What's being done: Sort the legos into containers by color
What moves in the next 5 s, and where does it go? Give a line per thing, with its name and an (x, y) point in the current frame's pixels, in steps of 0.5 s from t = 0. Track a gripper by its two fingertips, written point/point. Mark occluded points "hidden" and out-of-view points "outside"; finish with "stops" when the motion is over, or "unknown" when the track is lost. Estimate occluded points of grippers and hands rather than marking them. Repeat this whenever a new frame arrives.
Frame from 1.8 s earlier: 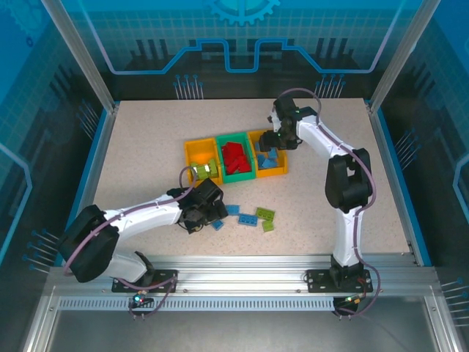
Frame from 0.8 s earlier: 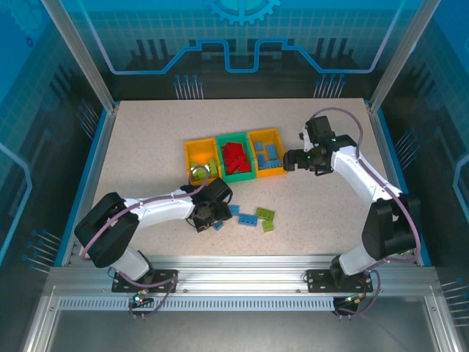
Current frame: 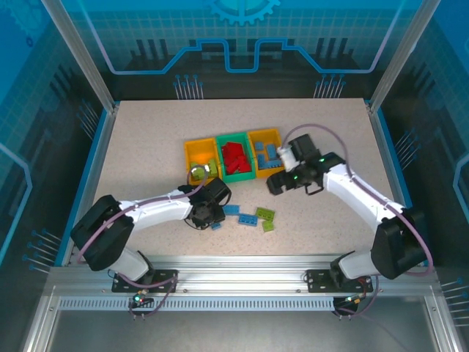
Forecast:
small blue lego brick: (215, 224) (213, 216) hidden (270, 150) (265, 147) (265, 147) (265, 147) hidden hidden (265, 149) (265, 149)
long blue lego brick: (248, 219) (248, 219) (248, 219) (248, 219) hidden hidden (252, 212) (259, 183) (273, 154) (267, 155) (266, 155)
robot's left gripper: (210, 222)/(218, 219) (215, 186)/(223, 183) (259, 137)/(267, 136) (247, 148)/(270, 145) (203, 154)/(225, 144) (188, 177)/(210, 166) (185, 185)/(206, 173) (183, 200)/(207, 192) (203, 206)/(228, 208) (217, 211)/(242, 213) (217, 214)/(241, 215)
robot's right gripper: (272, 186)/(294, 177) (258, 219)/(274, 202) (258, 225)/(274, 208) (246, 230)/(258, 209) (241, 235)/(247, 214) (241, 234)/(245, 215) (242, 227)/(243, 220) (251, 178)/(255, 173) (267, 148)/(273, 146) (262, 144)/(277, 140) (277, 145)/(299, 143)

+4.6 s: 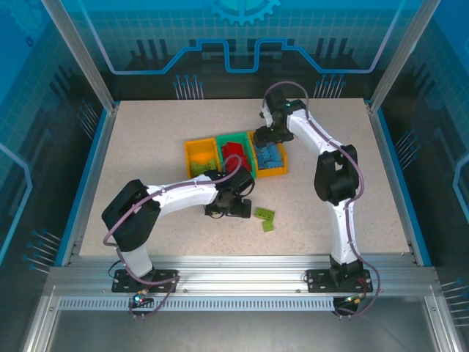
long green lego brick: (265, 213) (265, 213) (265, 213) (265, 213) (265, 213) (265, 214) (261, 212) (256, 210) (229, 175) (210, 157) (206, 155)
robot's left gripper: (217, 212)/(243, 214) (218, 214)/(241, 215) (221, 211)/(237, 212) (247, 156)/(263, 154) (254, 150)/(271, 148) (247, 153)/(270, 148) (219, 167)/(242, 161) (194, 181)/(217, 172) (170, 202)/(192, 189) (168, 210)/(190, 197) (171, 213)/(193, 200)
robot's right gripper: (260, 145)/(278, 140) (282, 146)/(305, 145) (291, 179)/(314, 180) (283, 204)/(305, 208) (271, 209)/(293, 216) (259, 213)/(282, 218) (251, 212)/(274, 216) (249, 207)/(263, 208) (214, 167)/(229, 168) (200, 157)/(218, 159) (197, 160)/(220, 162)

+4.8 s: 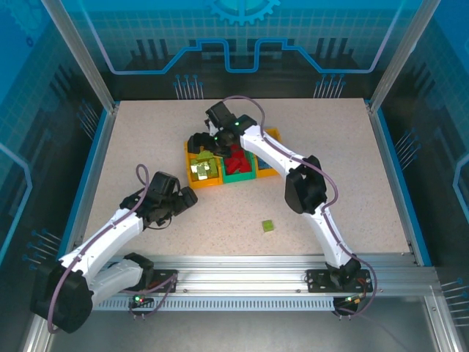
small green lego brick: (268, 226) (268, 226) hidden hidden hidden hidden (204, 165) stops
robot's left gripper: (169, 213)/(191, 199) (174, 214)/(196, 201) (176, 214)/(198, 202) (175, 216)/(197, 203) (174, 218)/(196, 205) (172, 222)/(194, 209) (172, 222)/(194, 208) (159, 199)/(185, 192) (154, 170)/(180, 170) (145, 173)/(169, 170) (151, 163)/(175, 162)
robot's right gripper: (191, 152)/(213, 156) (239, 186)/(263, 181) (263, 228)/(284, 222) (262, 227)/(269, 225) (211, 178)/(218, 176) (199, 165)/(210, 164) (213, 166)/(237, 160) (309, 177)/(336, 175) (310, 164)/(336, 164) (310, 162)/(335, 162) (303, 163)/(328, 160)

